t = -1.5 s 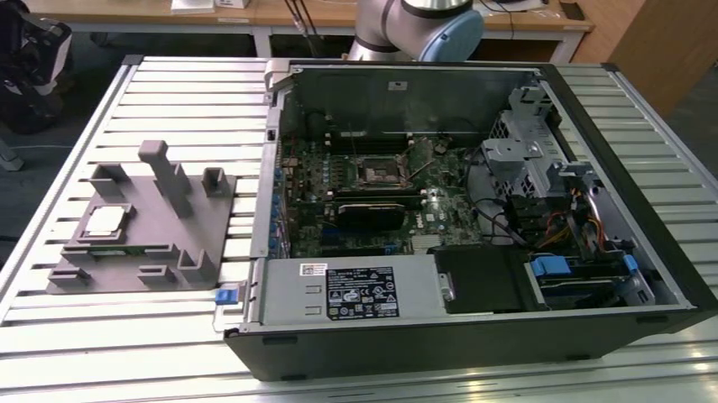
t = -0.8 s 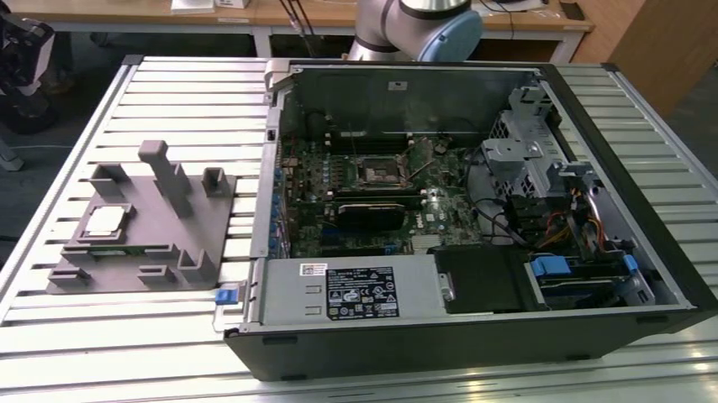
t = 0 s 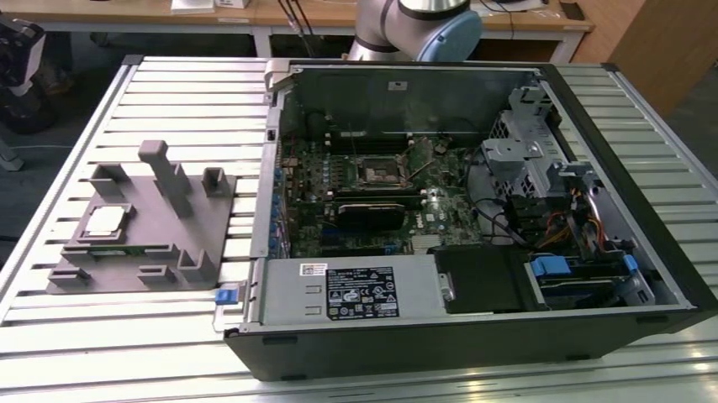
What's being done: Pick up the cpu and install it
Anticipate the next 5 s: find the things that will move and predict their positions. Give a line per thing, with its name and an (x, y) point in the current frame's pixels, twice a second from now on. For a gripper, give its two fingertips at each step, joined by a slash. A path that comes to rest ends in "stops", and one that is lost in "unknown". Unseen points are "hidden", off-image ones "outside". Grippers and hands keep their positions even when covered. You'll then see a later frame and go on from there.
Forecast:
gripper: (47, 129)/(46, 129) (46, 130)/(46, 130) (46, 131)/(46, 131) (46, 132)/(46, 132) (48, 133)/(47, 133) (50, 136)/(49, 136) (51, 138)/(51, 138) (54, 140)/(53, 140) (56, 143)/(55, 143) stops

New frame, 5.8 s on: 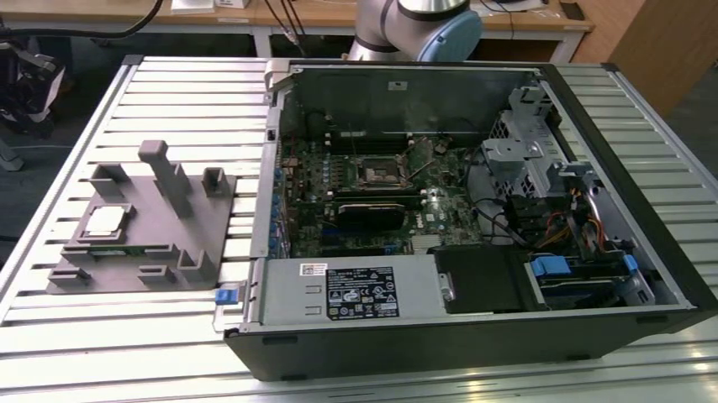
gripper: (61, 150)/(60, 150) (62, 152)/(62, 152) (64, 154)/(64, 154) (66, 156)/(65, 156) (67, 158)/(67, 158) (69, 159)/(68, 159) (70, 161)/(70, 161) (73, 164)/(72, 164) (78, 170)/(73, 170) (88, 177)/(68, 176) (100, 180)/(61, 180)

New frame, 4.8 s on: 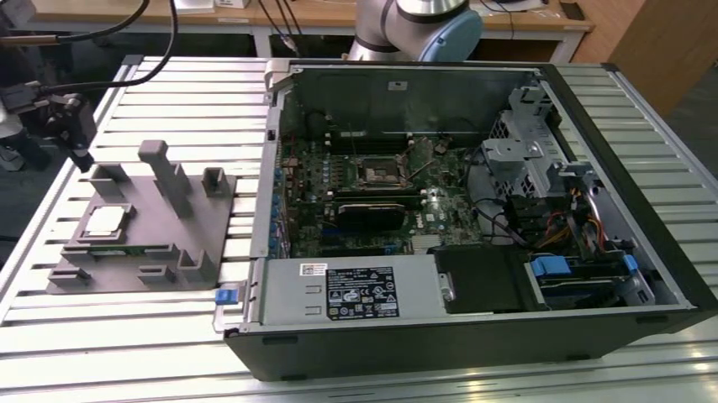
gripper: (95, 179)/(65, 179) (103, 182)/(60, 182) (107, 187)/(59, 187) (109, 191)/(62, 192) (111, 194)/(65, 195) (113, 197)/(67, 197) (114, 198)/(68, 198) stops

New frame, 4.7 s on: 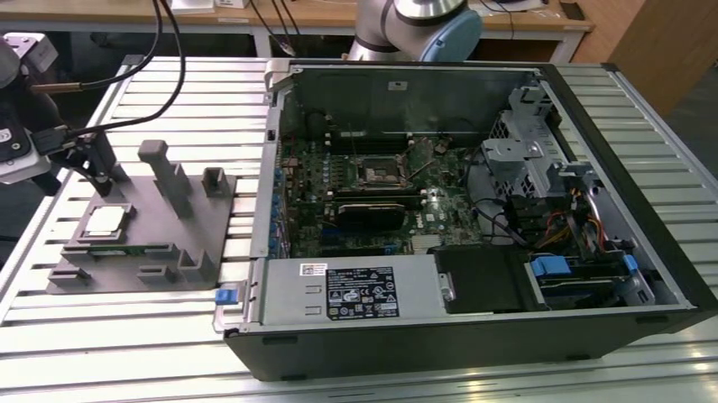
gripper: (116, 201)/(71, 201) (117, 202)/(72, 203) (118, 204)/(73, 204) (120, 206)/(75, 207) (121, 212)/(77, 212) (124, 216)/(81, 216) (127, 219)/(85, 219) (128, 220)/(86, 220) (131, 223)/(89, 223) stops

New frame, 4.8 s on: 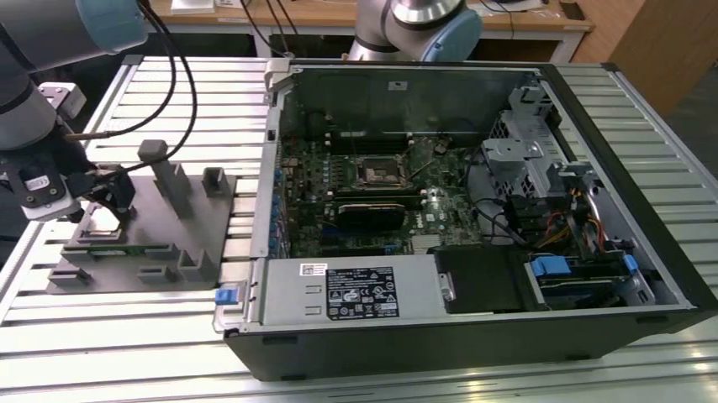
silver square CPU: (105, 221) (105, 221) (105, 220) (104, 220) (103, 218) (101, 216) (99, 215) (97, 213) (95, 211) stops

